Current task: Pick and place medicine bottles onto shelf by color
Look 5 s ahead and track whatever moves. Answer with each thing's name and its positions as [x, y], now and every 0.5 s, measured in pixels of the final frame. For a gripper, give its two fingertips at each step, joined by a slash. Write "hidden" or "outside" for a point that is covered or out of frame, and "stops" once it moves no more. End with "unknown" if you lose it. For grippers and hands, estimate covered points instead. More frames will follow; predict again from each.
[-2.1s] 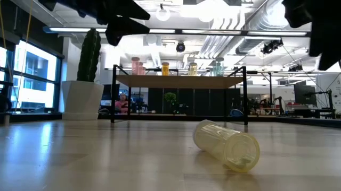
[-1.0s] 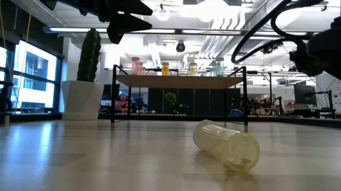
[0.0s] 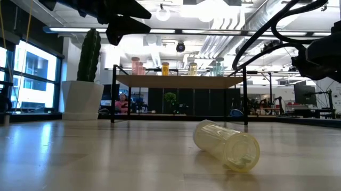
orange medicine bottle: hidden hidden [249, 84] [176, 55] [164, 49] [160, 55] [161, 63] [163, 67] stops
robot's left gripper: [151, 30]/[151, 18] [149, 33]/[149, 22] [141, 21]/[139, 8] [132, 5]/outside [131, 11]/[129, 2] [131, 15]/[129, 6] [130, 16]/[129, 7] [130, 16]/[129, 7] [130, 16]/[129, 7] [130, 16]/[129, 8] [127, 25]/[125, 18]
robot's right gripper: outside outside [225, 70]/[231, 73] [170, 42]/[175, 44] [161, 31]/[164, 31] [156, 48]/[160, 47] [159, 56]/[163, 55] [160, 60]/[164, 58] [161, 61]/[167, 59] [160, 54]/[167, 52] [162, 36]/[168, 36]

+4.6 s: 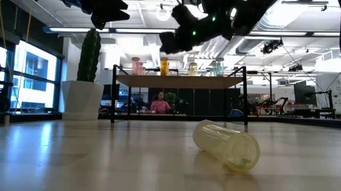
robot's left gripper: [130, 17]/[128, 9] [126, 28]/[125, 22] [120, 38]/[118, 32] [117, 42]/[115, 37] [110, 47]/[106, 40] [90, 48]/[82, 39] [81, 40]/[69, 30] [83, 41]/[71, 31] [83, 41]/[71, 31] [84, 34]/[73, 21] outside
robot's right gripper: [160, 50]/[167, 48] [162, 36]/[169, 35] [167, 43]/[172, 47] [171, 10]/[176, 24] outside outside/[194, 24] [208, 70]/[238, 88] [210, 150]/[244, 159] [232, 167]/[250, 169] [159, 75]/[173, 83] outside

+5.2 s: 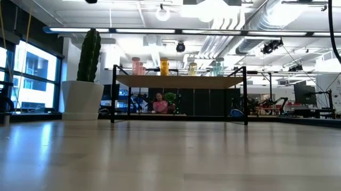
pale yellow medicine bottle: hidden hidden hidden hidden hidden [95, 4] [96, 3] [100, 1] [104, 0] stops

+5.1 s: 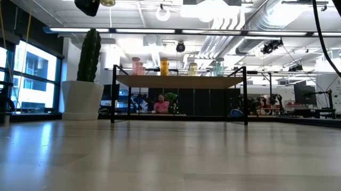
pale yellow medicine bottle: [108, 1] hidden [198, 1] [203, 21] [213, 34] [212, 39] [199, 47] [197, 53] [194, 59] [193, 63] [194, 65]
robot's left gripper: outside outside outside outside outside outside outside outside stops
robot's right gripper: outside outside outside [198, 21]/[203, 19] [204, 31]/[209, 30] [212, 30]/[218, 32] [189, 38]/[193, 41] [187, 39]/[191, 40] [192, 47]/[196, 48] [189, 57]/[193, 58] [190, 60]/[194, 61]

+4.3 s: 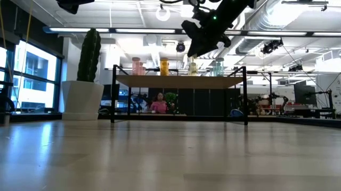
robot's left gripper: outside outside [95, 0]/outside [95, 0]/outside [95, 0]/outside [78, 2]/outside [70, 22]/[57, 12] [71, 42]/[57, 37] [74, 46]/[64, 42] stops
robot's right gripper: [189, 56]/[193, 57] [190, 60]/[194, 60] [189, 60]/[195, 61] [188, 58]/[195, 59] [189, 49]/[196, 50] outside/[189, 5] [203, 35]/[206, 39] [239, 30]/[239, 37] [255, 32]/[256, 38] [261, 57]/[263, 63] [261, 57]/[263, 63]

